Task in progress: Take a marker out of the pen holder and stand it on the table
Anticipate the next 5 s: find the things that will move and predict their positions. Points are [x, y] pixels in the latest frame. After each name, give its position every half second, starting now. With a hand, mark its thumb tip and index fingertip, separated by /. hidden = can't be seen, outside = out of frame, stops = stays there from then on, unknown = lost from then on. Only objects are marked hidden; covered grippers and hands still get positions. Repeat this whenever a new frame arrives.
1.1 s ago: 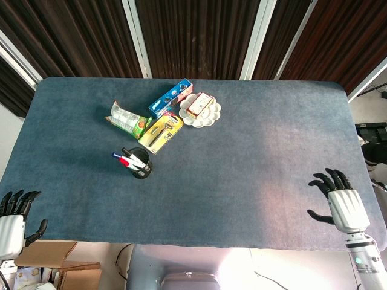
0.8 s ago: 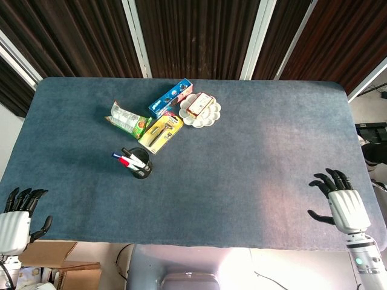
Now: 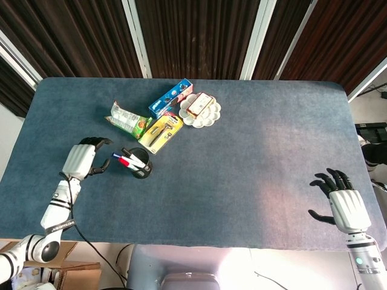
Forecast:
blue-capped white marker: [129, 161] [129, 161] [129, 161] [128, 160] [126, 158] [110, 158] [97, 156] [161, 159] [167, 156] [171, 164] [177, 173]
black mesh pen holder: [140, 163] [140, 163] [140, 163] [139, 162] [136, 158] [134, 158] [138, 159] [138, 159] hidden hidden [138, 159]
red-capped white marker: [131, 167] [131, 167] [131, 167] [131, 166] [132, 161] [127, 157] [144, 156] [143, 155] hidden hidden [141, 154]
black-capped white marker: [135, 159] [135, 159] [135, 159] [134, 158] [129, 153] [123, 153] [139, 160] [137, 161] hidden hidden [137, 161]
left robot hand: [109, 159]/[112, 143] [119, 161]/[122, 143] [117, 159]/[120, 149] [117, 159]/[118, 151] [117, 157]/[116, 152] [101, 159]/[98, 155] [91, 164]/[90, 159] [155, 167]/[155, 160] [164, 160]/[166, 142] [129, 170]/[131, 144] [69, 188]/[68, 161]

